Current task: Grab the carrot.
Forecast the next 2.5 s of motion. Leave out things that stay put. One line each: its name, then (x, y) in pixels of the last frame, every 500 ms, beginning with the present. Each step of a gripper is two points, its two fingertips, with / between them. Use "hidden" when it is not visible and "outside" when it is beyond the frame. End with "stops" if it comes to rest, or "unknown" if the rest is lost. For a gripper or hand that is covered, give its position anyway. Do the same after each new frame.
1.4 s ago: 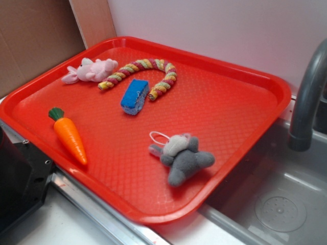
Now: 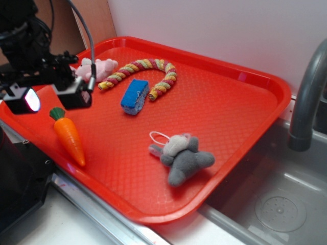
orange toy carrot: (68, 136) (69, 135) (71, 134) (60, 116) (47, 38) hidden
robot's right gripper: (41, 101)/(83, 95) (61, 129)/(99, 124) (67, 132)/(97, 128) (64, 113)/(91, 113) (58, 21)/(76, 30) outside

